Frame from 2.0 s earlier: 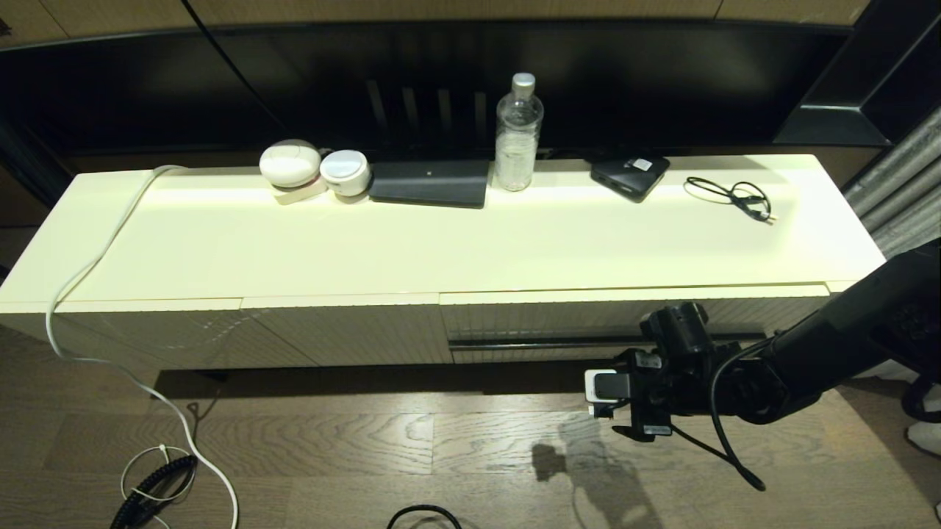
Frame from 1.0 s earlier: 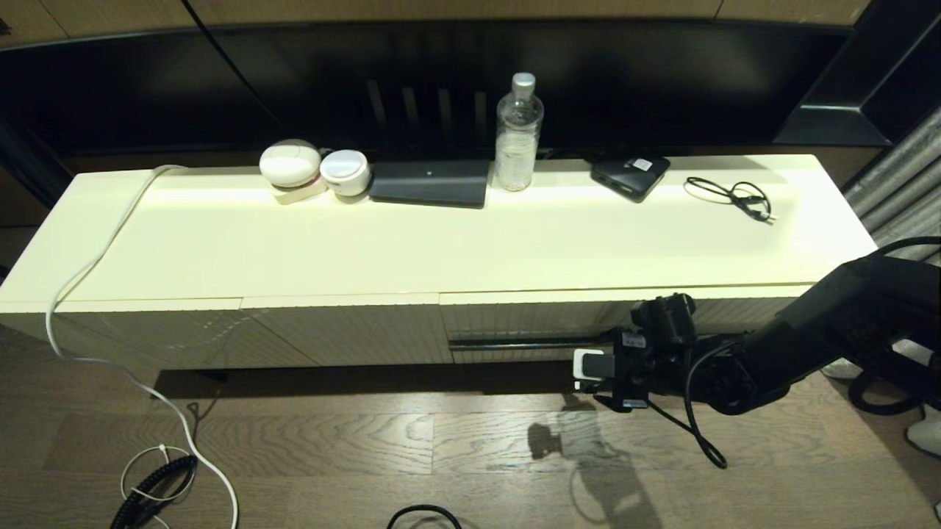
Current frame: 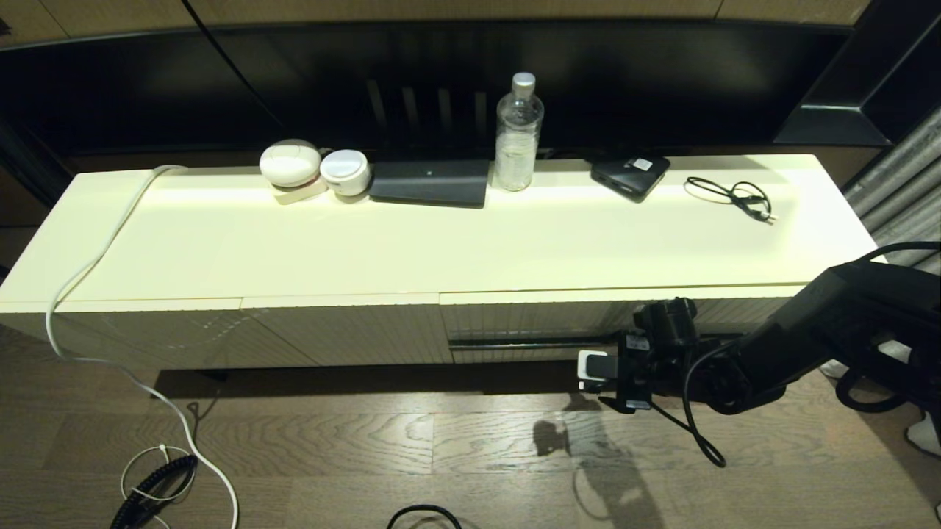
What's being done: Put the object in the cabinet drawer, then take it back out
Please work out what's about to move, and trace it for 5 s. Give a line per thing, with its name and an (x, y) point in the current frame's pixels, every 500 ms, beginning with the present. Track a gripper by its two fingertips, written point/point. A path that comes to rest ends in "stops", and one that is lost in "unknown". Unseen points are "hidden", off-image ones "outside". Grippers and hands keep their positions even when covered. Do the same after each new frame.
cream cabinet drawer: (629, 310) (629, 311) (630, 314) (633, 321) (637, 332) (641, 342) stops
black folded umbrella: hidden hidden hidden (612, 295) (616, 309) (620, 325) stops
robot's right gripper: (600, 396)/(604, 338) (601, 400)/(604, 342) (602, 398)/(605, 341) (605, 415)/(609, 357) (617, 448)/(617, 386) (630, 474)/(626, 406) (637, 472)/(635, 400) (694, 478)/(694, 389) (770, 480)/(771, 381) (778, 472)/(781, 371) (757, 454)/(766, 355)

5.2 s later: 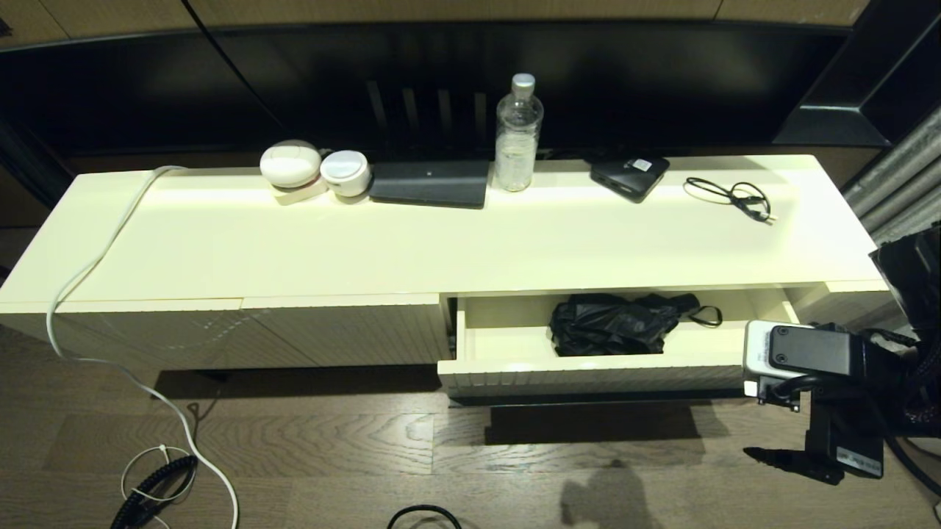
robot's right gripper: (749, 451)/(759, 353) (718, 429)/(725, 337) (710, 375)/(720, 296) (683, 378)/(687, 306) (670, 370)/(676, 305) (661, 367)/(668, 307) (652, 357)/(662, 301) (644, 352)/(656, 298) (655, 360)/(663, 305) (666, 369)/(671, 311) (682, 339)/(681, 325)

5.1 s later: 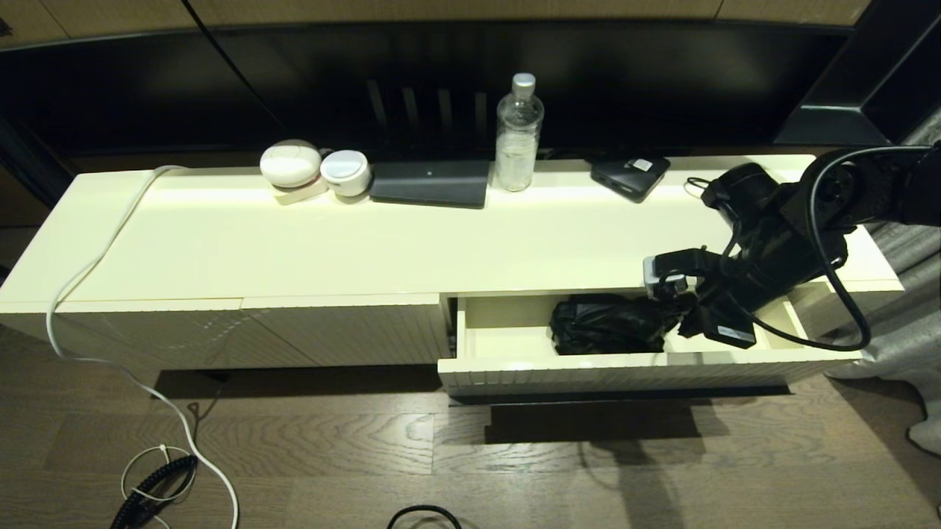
cream cabinet drawer: (641, 341) (641, 341) (641, 341) (642, 345) (644, 356) (647, 365) stops
black folded umbrella: (620, 325) (620, 325) (620, 325) (620, 329) (622, 344) (625, 359) stops
robot's right gripper: (680, 331)/(680, 328) (666, 320)/(666, 318) (665, 320)/(665, 319) (676, 353)/(676, 352) (689, 386)/(689, 385) (692, 410)/(692, 408) (698, 421)/(697, 419) (702, 381)/(702, 379) (683, 363)/(678, 325) (691, 388)/(675, 331) (678, 396)/(662, 336)

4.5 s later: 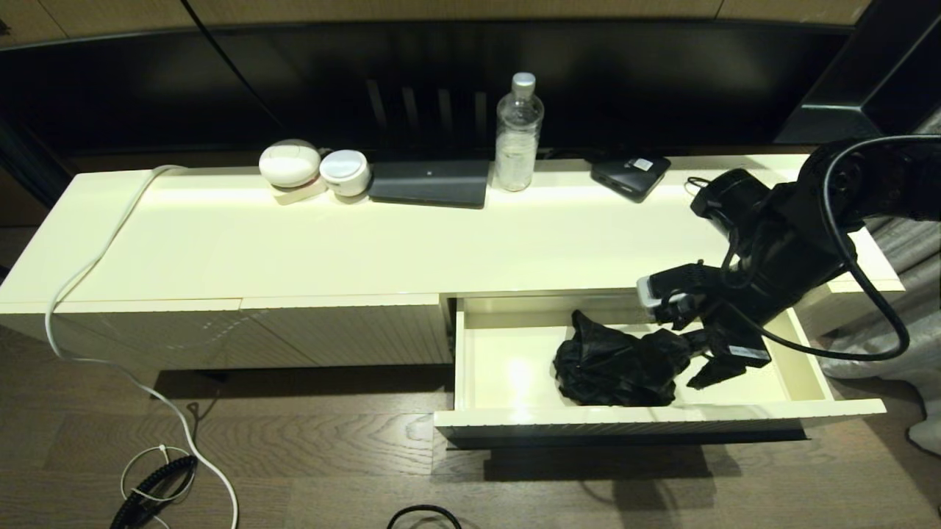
robot's right gripper: (690, 385)/(675, 328) (680, 397)/(663, 337) (667, 378)/(656, 319) (654, 364)/(649, 307) (657, 366)/(652, 309) (669, 364)/(662, 304) (699, 390)/(677, 326) (696, 401)/(671, 336) (693, 393)/(672, 329) (684, 376)/(669, 314) (661, 362)/(655, 303)

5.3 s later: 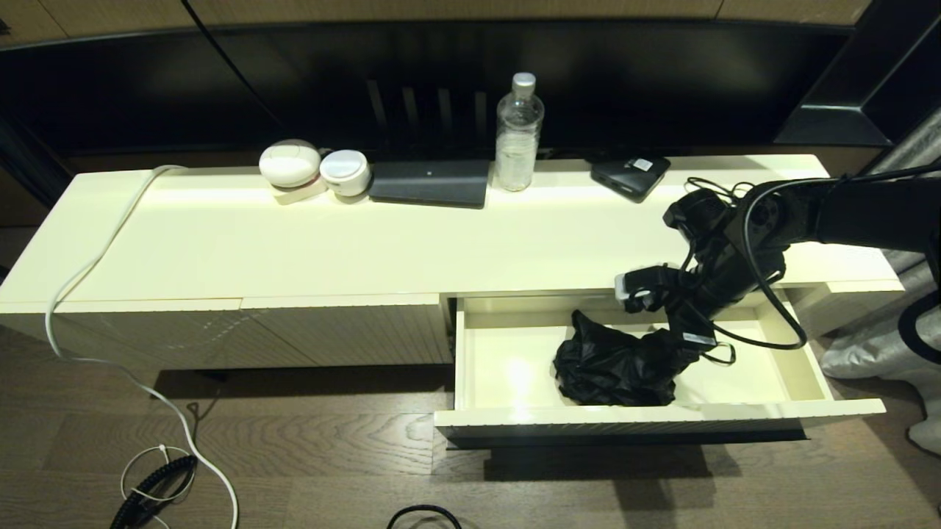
black folded umbrella: (626, 364) (626, 364) (626, 364) (626, 364) (626, 364) (626, 364) (626, 364) (626, 365) (628, 368) (638, 369) (659, 366)
robot's right gripper: (656, 366)/(650, 307) (659, 358)/(654, 299) (677, 382)/(664, 320) (673, 389)/(659, 327) (666, 392)/(653, 332) (660, 395)/(648, 336) (651, 396)/(642, 339) (650, 401)/(640, 344) (647, 389)/(642, 356) (646, 379)/(646, 378) (668, 361)/(667, 359)

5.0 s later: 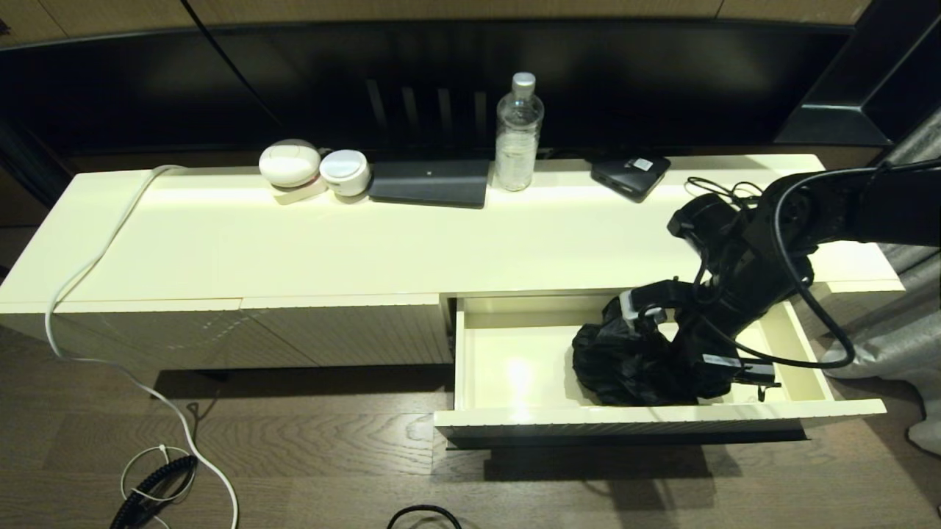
cream cabinet drawer: (648, 369) (648, 369) (648, 369) (648, 369) (648, 369) (648, 369) (648, 369) (648, 369) (648, 369) (647, 364) (643, 350)
black folded umbrella: (659, 366) (685, 345) (697, 292) (680, 239) (667, 237) (654, 234) (644, 232) stops
robot's right gripper: (668, 361)/(667, 359) (710, 346)/(709, 345) (730, 272)/(730, 270) (692, 219)/(693, 218) (657, 210)/(663, 199) (636, 222)/(665, 182) (669, 308)/(694, 240) (715, 406)/(716, 403) (672, 434)/(672, 432) (653, 425)/(653, 423) (648, 396)/(649, 394)

